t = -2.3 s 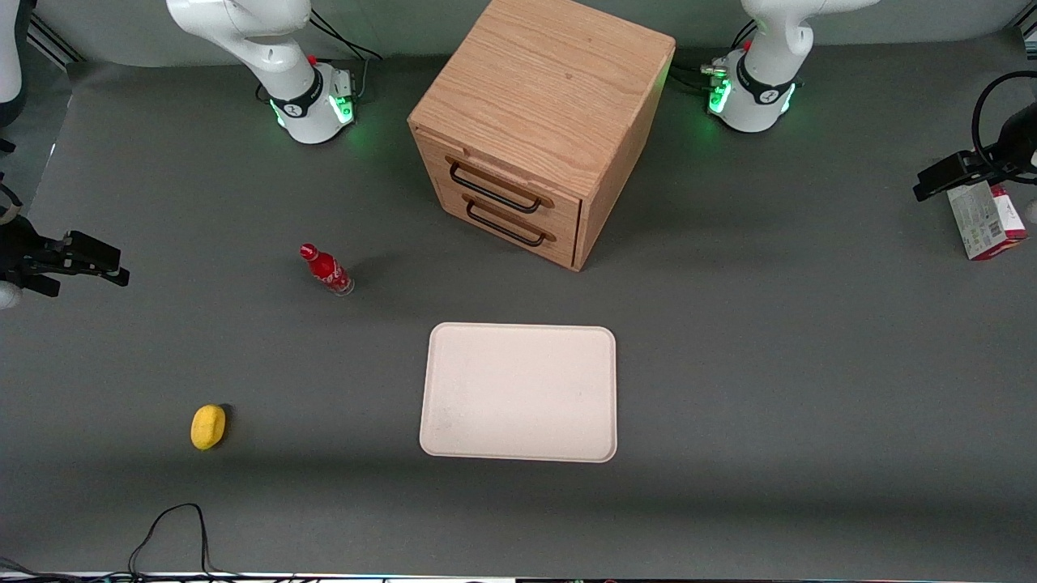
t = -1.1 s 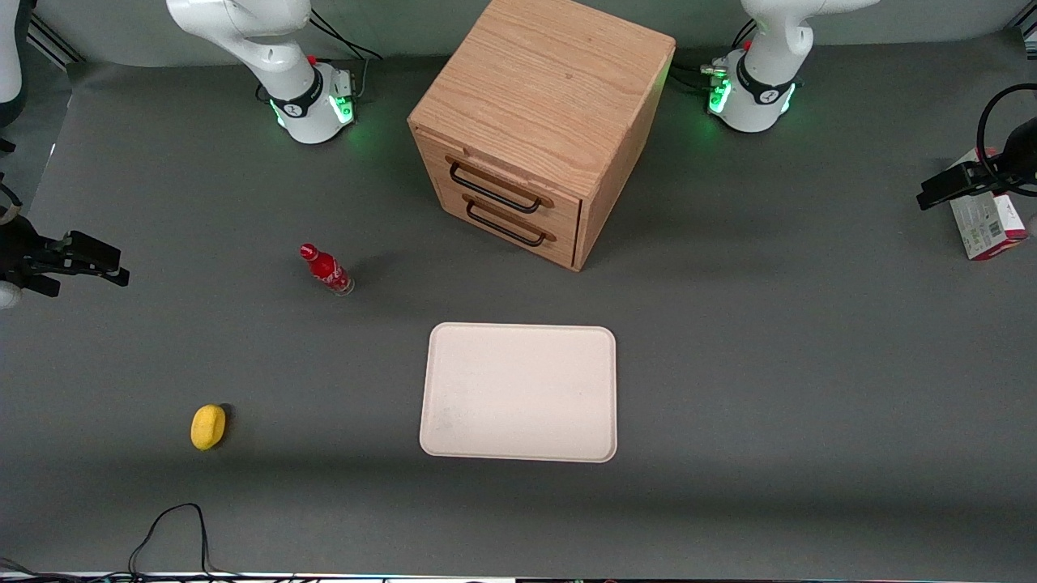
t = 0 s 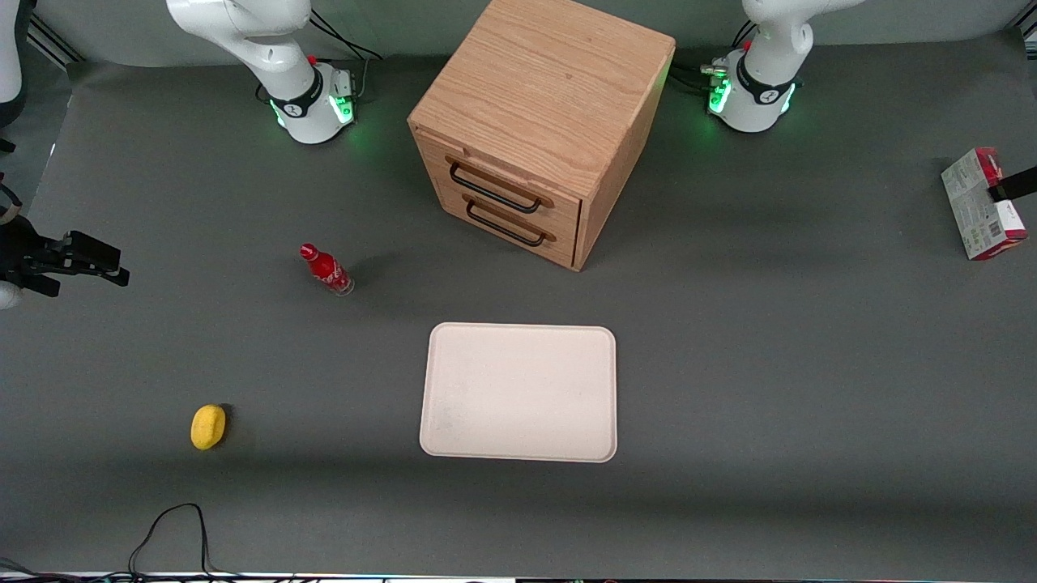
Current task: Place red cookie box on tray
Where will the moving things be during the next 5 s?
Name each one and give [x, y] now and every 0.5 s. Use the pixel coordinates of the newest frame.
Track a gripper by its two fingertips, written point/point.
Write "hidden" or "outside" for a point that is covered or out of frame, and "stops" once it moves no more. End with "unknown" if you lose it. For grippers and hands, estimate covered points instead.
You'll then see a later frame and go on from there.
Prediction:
red and white cookie box: [983, 204] [983, 204] [983, 204] [983, 204] [983, 204] [983, 204] [983, 204] [983, 204] [983, 205] [996, 198] [1035, 175]
gripper: [992, 194]/outside outside outside outside [1034, 182]/outside [986, 191]/[1027, 177] [971, 198]/[1010, 186] [969, 200]/[1006, 188] [978, 198]/[989, 195] [998, 197]/[1000, 197] outside

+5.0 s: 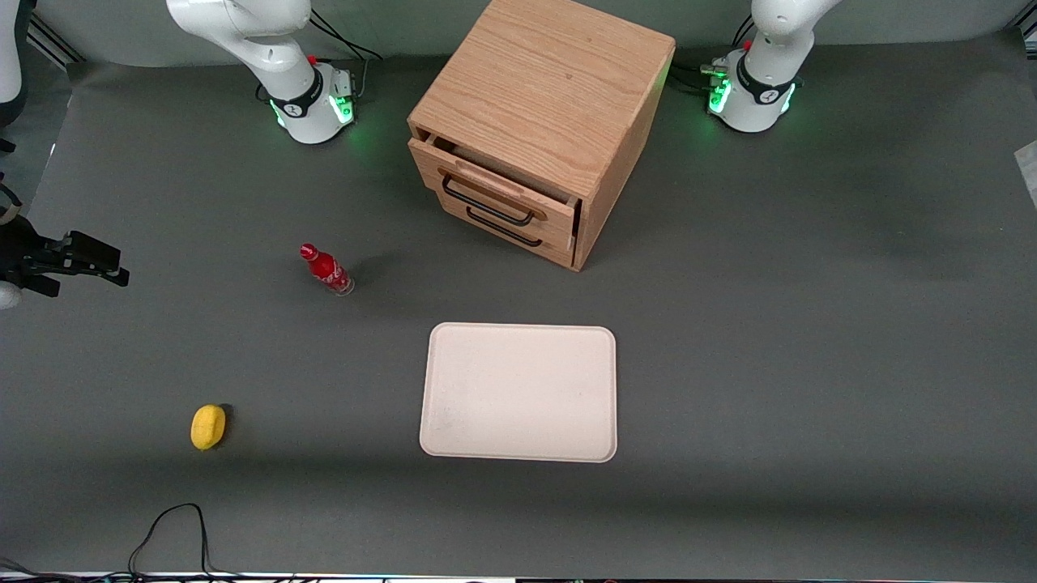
red and white cookie box: [1035, 175] [1031, 220] [930, 269] [824, 309] [726, 343] [627, 378] [600, 383] stops
gripper: outside outside [933, 262]/[935, 262] [771, 331]/[773, 331] [647, 371]/[649, 371] [606, 381]/[607, 381] [593, 371]/[595, 371] [587, 375]/[614, 374] [612, 377]/[663, 373] [731, 348]/[791, 343] [883, 300]/[949, 295]

